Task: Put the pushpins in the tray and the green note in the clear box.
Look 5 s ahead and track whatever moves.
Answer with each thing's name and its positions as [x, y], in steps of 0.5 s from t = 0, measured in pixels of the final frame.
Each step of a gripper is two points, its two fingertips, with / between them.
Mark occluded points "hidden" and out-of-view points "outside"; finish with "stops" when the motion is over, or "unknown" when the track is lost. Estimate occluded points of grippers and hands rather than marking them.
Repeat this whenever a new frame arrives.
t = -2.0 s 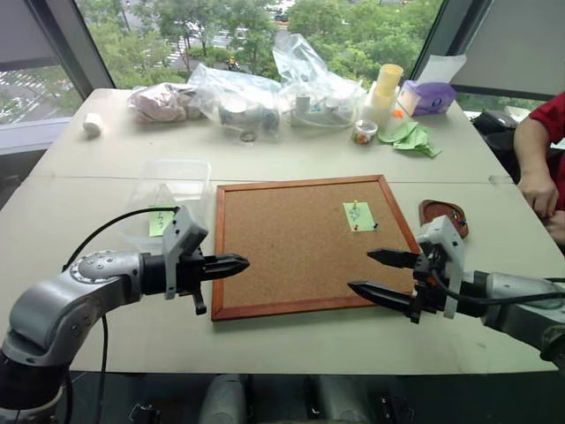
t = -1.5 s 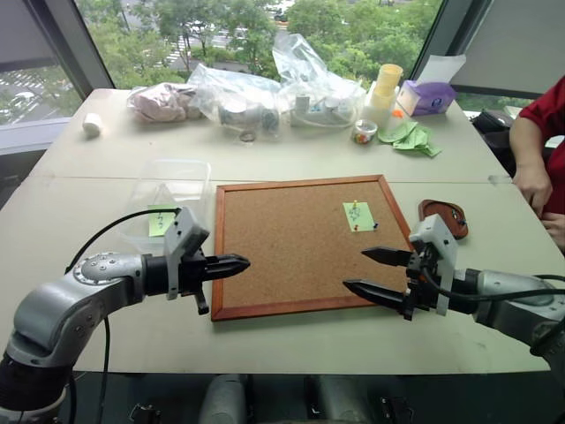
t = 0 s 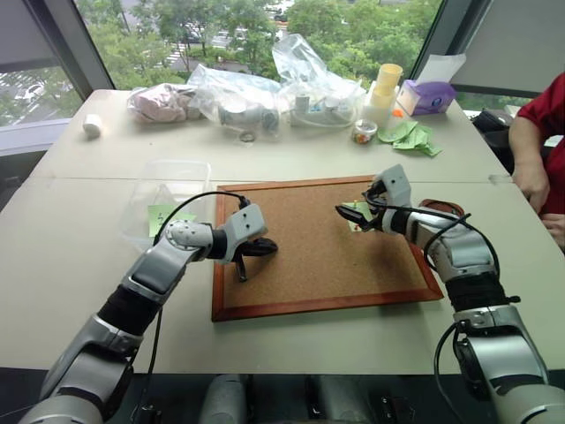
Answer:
yellow pushpin: [355, 204] [355, 204] [366, 176] [415, 197] [441, 213] hidden hidden hidden hidden hidden hidden
right gripper: [335, 207]/[362, 193] [347, 199]/[355, 196] [363, 171]/[366, 170] [412, 192]/[416, 191] [436, 208]/[443, 205] [425, 203]/[453, 198] [421, 203]/[457, 201] [360, 223]/[388, 213] [368, 221]/[375, 218] [373, 209]/[377, 207] [366, 217]/[386, 211]

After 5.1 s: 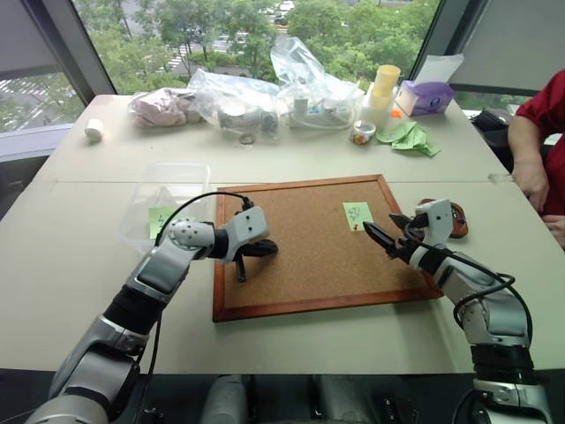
blue pushpin: hidden [373, 226] [390, 223] [416, 219] [438, 216] hidden hidden [428, 208] [428, 208] hidden hidden
red pushpin: [356, 227] [356, 227] [355, 227] [354, 227] [353, 227] [353, 227] hidden [353, 227] [356, 221] [372, 193] [371, 192]
green note: [358, 216] [358, 216] [358, 216] [356, 216] [355, 216] [355, 216] [355, 216] [355, 216] [356, 212] [366, 192] [368, 191]
left gripper: [278, 249]/[275, 246] [279, 249]/[275, 246] [277, 249]/[274, 247] [276, 250]/[273, 247] [275, 250]/[272, 247] [275, 250]/[272, 247] [275, 251]/[272, 247] [275, 251]/[272, 248] [274, 252]/[271, 248] [284, 238]/[277, 233] [332, 177]/[309, 173]
right gripper: [363, 222]/[388, 214] [366, 225]/[378, 221] [387, 221]/[390, 219] [414, 216]/[417, 215] [432, 213]/[441, 210] [406, 215]/[433, 207] [346, 223]/[374, 208] [340, 229]/[358, 220] [353, 220]/[356, 218] [370, 192]/[373, 190] [368, 190]/[372, 189]

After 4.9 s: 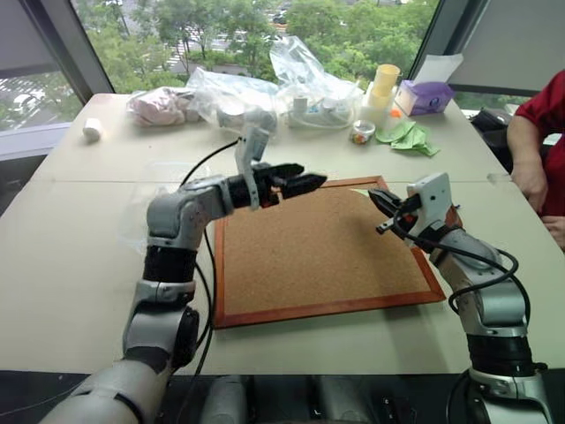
red pushpin: [371, 193] [372, 190] [371, 188] [371, 189] [384, 189] [451, 195] hidden hidden hidden hidden hidden
green note: [367, 192] [369, 189] [370, 186] [371, 185] [367, 190] [342, 215] [341, 221] [341, 228] [296, 221] [220, 212] [169, 213]
left gripper: [328, 178]/[305, 168] [351, 172]/[330, 192] [377, 176]/[359, 197] [378, 176]/[370, 184] [366, 188]/[363, 189] [343, 214]/[339, 210] [343, 221]/[339, 217] [343, 227]/[339, 224] [298, 217]/[296, 214] [223, 202]/[224, 202] [148, 193]/[171, 193]
right gripper: [368, 191]/[372, 189] [369, 188]/[373, 187] [369, 187]/[373, 185] [369, 187]/[373, 185] [382, 187]/[386, 186] [448, 193]/[453, 191] [439, 196]/[453, 194] [430, 200]/[454, 196] [400, 207]/[423, 196] [351, 225]/[368, 199] [312, 238]/[323, 201]

